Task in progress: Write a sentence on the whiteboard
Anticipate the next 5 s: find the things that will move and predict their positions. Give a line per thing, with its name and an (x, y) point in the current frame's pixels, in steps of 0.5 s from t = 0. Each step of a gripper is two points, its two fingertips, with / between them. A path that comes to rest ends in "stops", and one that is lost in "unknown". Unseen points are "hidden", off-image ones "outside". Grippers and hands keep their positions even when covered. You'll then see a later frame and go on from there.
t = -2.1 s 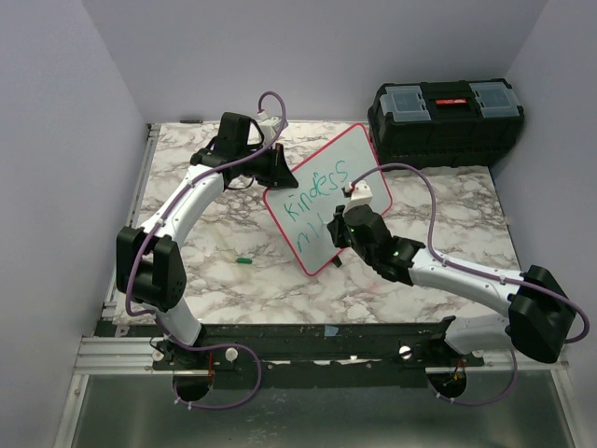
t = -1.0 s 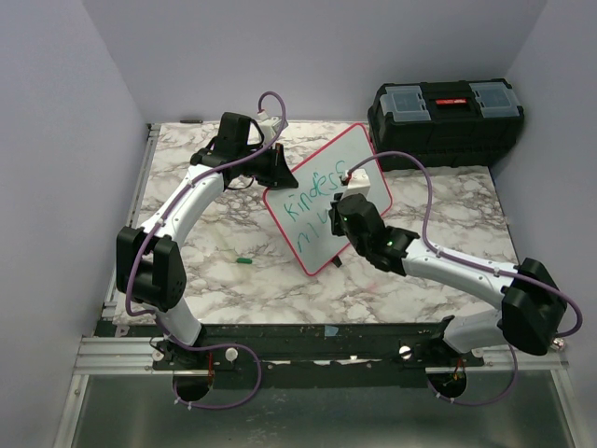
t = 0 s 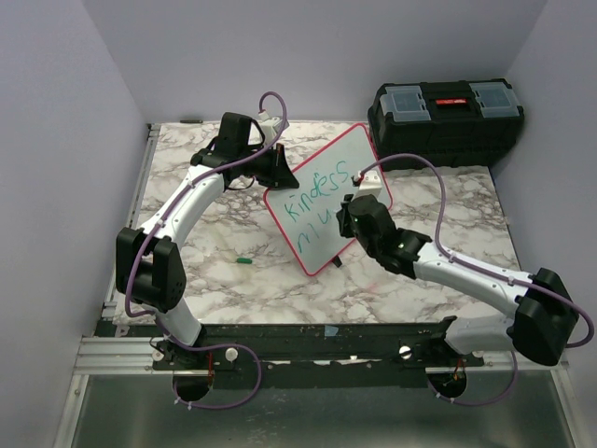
green marker: (347, 217) (350, 204) (346, 206) (352, 216) (354, 213) (354, 207) (354, 205) (357, 203) (355, 199) (353, 200) (356, 205)
robot's right gripper: (340, 212)/(342, 212) (342, 200)/(344, 200) (338, 204)/(340, 203) (344, 218)/(346, 217) (347, 204)/(349, 204) (346, 203)/(348, 203) (347, 202)/(349, 202) (350, 198)/(352, 198) (348, 195)/(350, 195) (345, 195)/(347, 195) (347, 204)/(349, 204)

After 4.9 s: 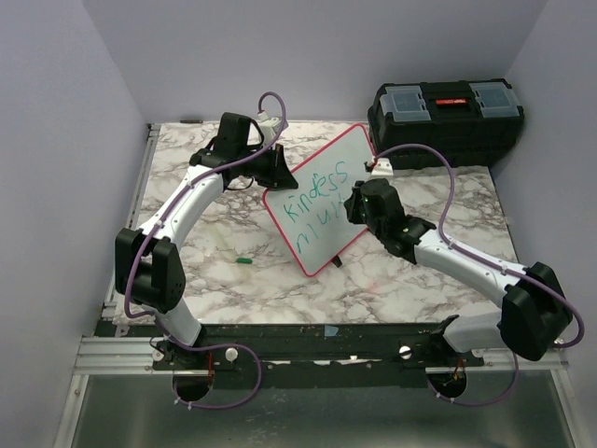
green marker: (355, 204) (356, 211) (357, 204) (359, 201) (359, 199) (359, 199) (360, 203) (359, 202) (357, 191) stops
robot's right gripper: (346, 203)/(348, 203) (349, 210)/(351, 210) (350, 204)/(352, 204) (354, 198)/(356, 198) (352, 196)/(354, 196) (351, 198)/(353, 198) (351, 203)/(354, 203) (352, 200)/(354, 200) (349, 190)/(351, 190) (347, 193)/(349, 193) (354, 190)/(357, 190)

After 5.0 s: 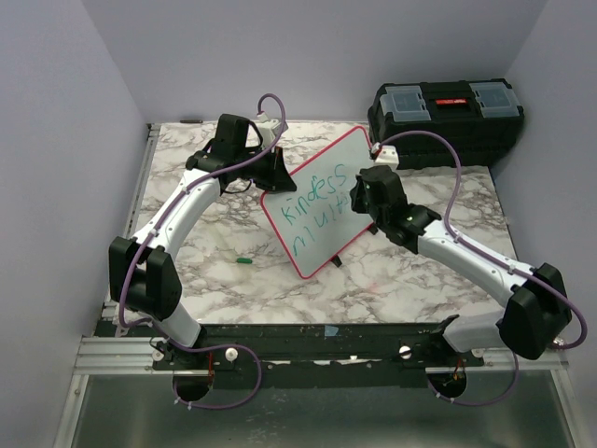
green marker: (360, 193) (365, 190) (364, 189) (364, 194) (368, 205) (365, 195) (363, 189) stops
robot's right gripper: (354, 191)/(356, 191) (361, 186)/(363, 186) (355, 188)/(357, 188) (354, 188)/(357, 189) (360, 207)/(362, 207) (359, 192)/(361, 193) (355, 188)/(357, 188) (356, 189)/(358, 189) (358, 190)/(360, 190) (357, 193)/(359, 193) (361, 189)/(363, 189)

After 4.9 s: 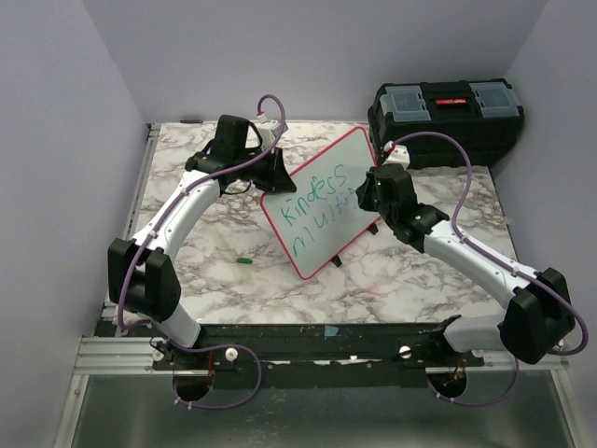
green marker: (367, 191) (366, 185) (367, 186) (369, 191) (371, 196) (371, 194) (377, 188) (386, 180) (381, 184) (382, 185) (384, 195)
robot's right gripper: (360, 190)/(362, 190) (362, 183)/(364, 183) (360, 182)/(362, 182) (361, 189)/(363, 189) (363, 197)/(365, 197) (364, 198)/(366, 198) (370, 190)/(372, 190) (376, 177)/(378, 177) (371, 181)/(372, 181) (371, 183)/(372, 184) (373, 196)/(374, 197)

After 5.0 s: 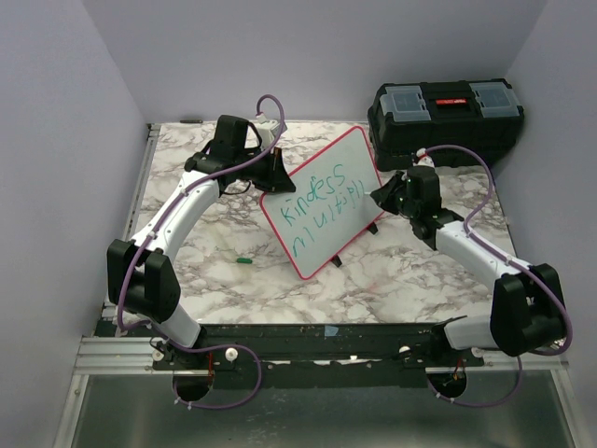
green marker: (384, 195) (386, 188) (383, 181) (379, 181) (380, 181) (383, 181) (388, 180) (386, 185) stops
robot's right gripper: (372, 194)/(374, 195) (376, 189)/(377, 190) (374, 179)/(376, 180) (368, 180)/(369, 180) (368, 179)/(369, 180) (375, 176)/(377, 176) (379, 178)/(381, 178) (377, 183)/(379, 184) (376, 184)/(378, 184) (376, 181)/(377, 182) (371, 179)/(373, 179)

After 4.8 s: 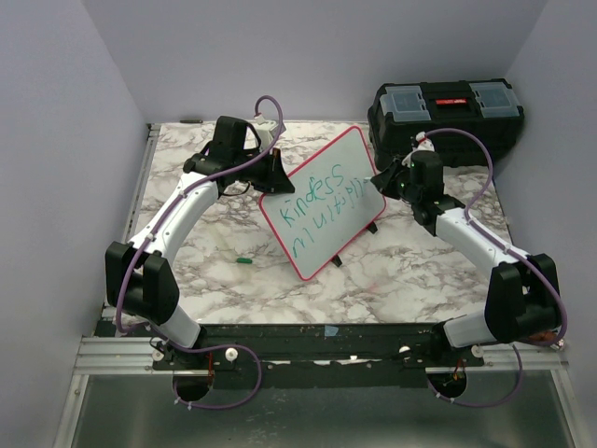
green marker: (383, 181) (383, 184) (385, 186) (390, 183) (392, 174) (392, 173) (391, 171) (389, 170) (387, 173) (388, 176) (390, 177)
robot's right gripper: (372, 180)/(374, 180) (370, 182)/(372, 183) (374, 186)/(376, 187) (381, 182)/(382, 183) (383, 172)/(384, 172) (382, 171)/(384, 172) (382, 170)/(383, 171) (379, 170)/(380, 171) (375, 171)/(377, 172) (376, 177)/(377, 178) (380, 179)/(381, 180)

